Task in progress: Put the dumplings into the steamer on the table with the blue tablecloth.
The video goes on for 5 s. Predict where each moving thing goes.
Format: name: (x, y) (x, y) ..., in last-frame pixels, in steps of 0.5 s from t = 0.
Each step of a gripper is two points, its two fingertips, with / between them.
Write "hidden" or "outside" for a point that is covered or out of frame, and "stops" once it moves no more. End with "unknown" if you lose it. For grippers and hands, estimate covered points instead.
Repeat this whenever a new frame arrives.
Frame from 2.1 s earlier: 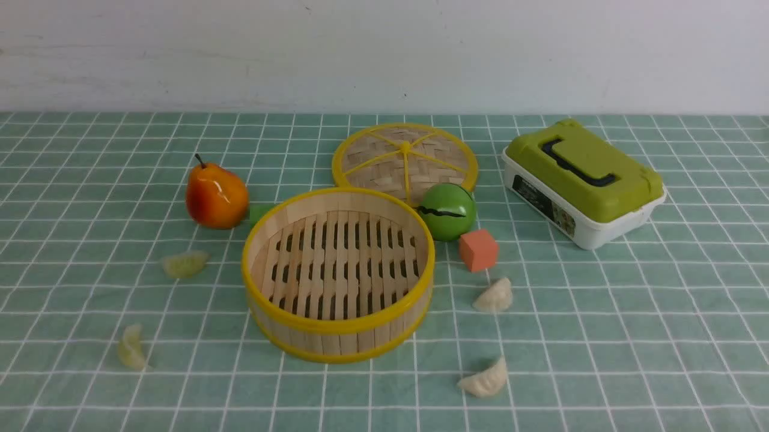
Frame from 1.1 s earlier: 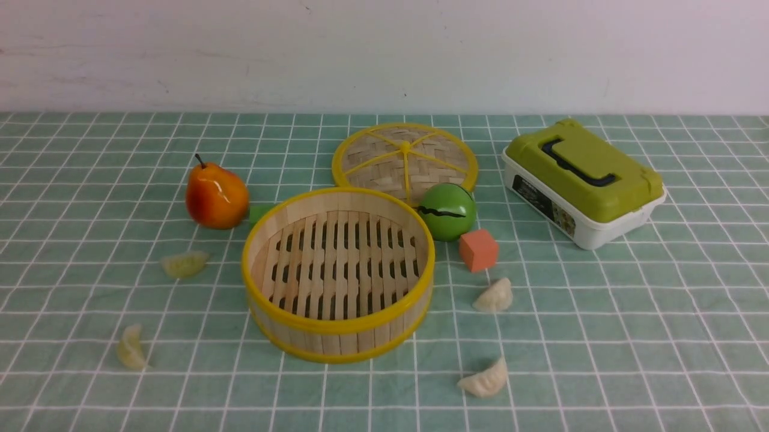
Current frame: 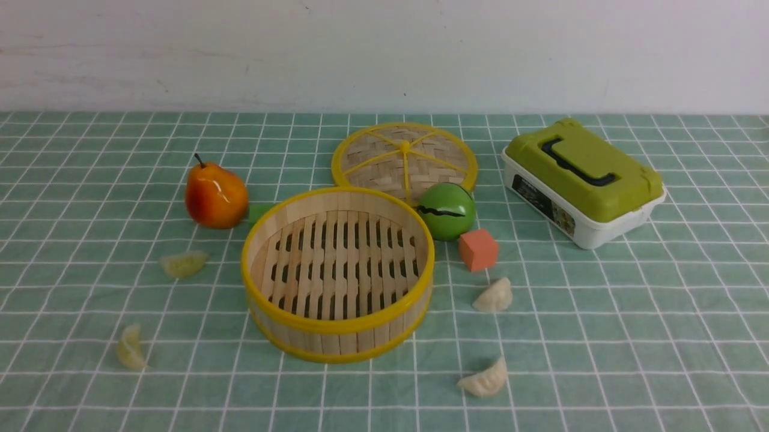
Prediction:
pale green dumpling: (185, 264) (185, 264) (185, 264) (185, 264) (168, 270) (189, 255) (263, 227) (316, 246) stops
pale green dumpling: (131, 348) (131, 348) (131, 348) (131, 348) (131, 348) (131, 348) (131, 348) (131, 348) (131, 348) (131, 348) (189, 309)
robot's left gripper: outside (42, 178)/(42, 178) (129, 215)/(134, 215) (162, 231)/(198, 247) (172, 259)/(185, 265) (161, 246)/(177, 247) (301, 205)/(316, 202) (299, 236)/(330, 226) (126, 261)/(167, 251) (112, 336)/(150, 324) (119, 327)/(139, 322)
robot's right gripper: outside outside outside outside outside outside outside outside outside outside outside/(713, 430)

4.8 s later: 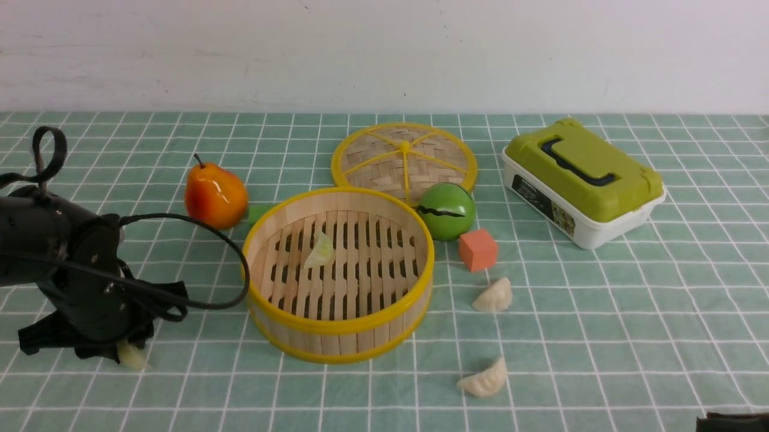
pale green dumpling: (131, 348) (276, 251) (347, 233) (357, 245) (358, 245) (358, 245) (358, 245) (358, 245) (358, 245) hidden hidden
white dumpling: (494, 296) (494, 296) (494, 296) (494, 296) (495, 300) (498, 305) (500, 311) (512, 300) (432, 294) (319, 294) (319, 296)
robot's left gripper: (115, 347)/(139, 340) (253, 195)/(272, 193) (344, 236)/(360, 237) (317, 222)/(350, 224) (181, 189)/(181, 189) (41, 397)/(41, 397) (22, 367)/(22, 367) (22, 365)/(22, 365) (26, 358)/(26, 358) stops
robot's right gripper: outside/(713, 431) (704, 427)/(714, 424) (703, 427)/(715, 424) (693, 430)/(710, 427) (564, 343)/(597, 344) (486, 271)/(515, 275) (487, 297)/(513, 297) (502, 310)/(515, 307) (401, 207)/(415, 203) (300, 278)/(314, 273) (381, 187)/(421, 174)

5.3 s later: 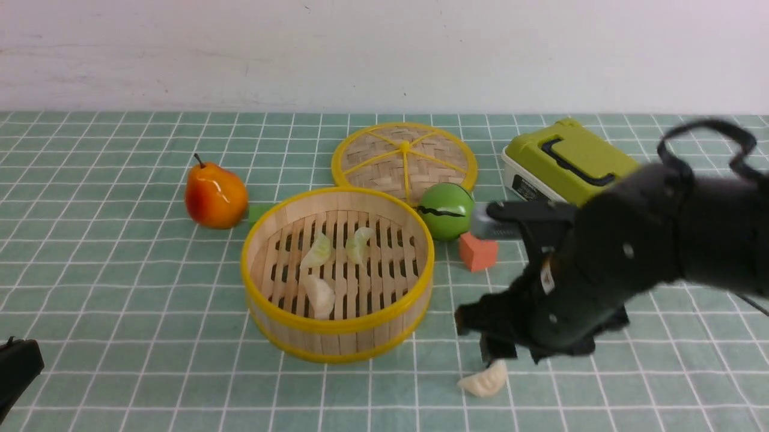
white dumpling: (485, 379) (489, 386) (477, 330) (423, 290) (377, 287) stops
robot's right gripper: (482, 343)/(526, 341) (463, 368)/(500, 374) (486, 364)/(503, 360) (373, 238)/(388, 234) (367, 264)/(397, 256) (569, 123)/(569, 123) (611, 280)/(612, 280) outside outside stops

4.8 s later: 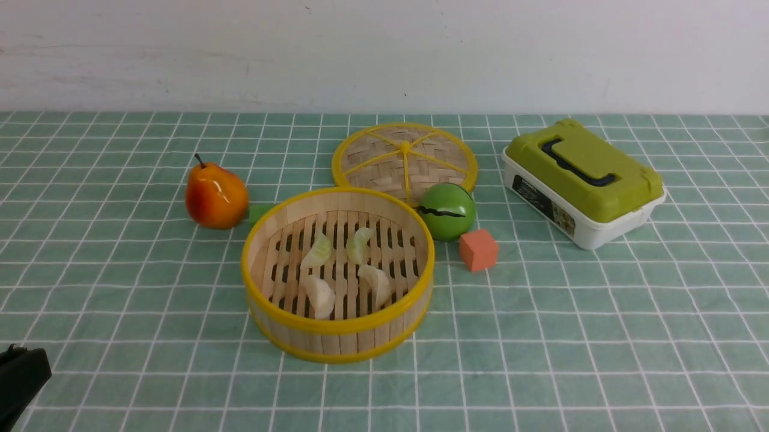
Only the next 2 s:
robot's left gripper: (24, 365)/(37, 367) outside outside stops

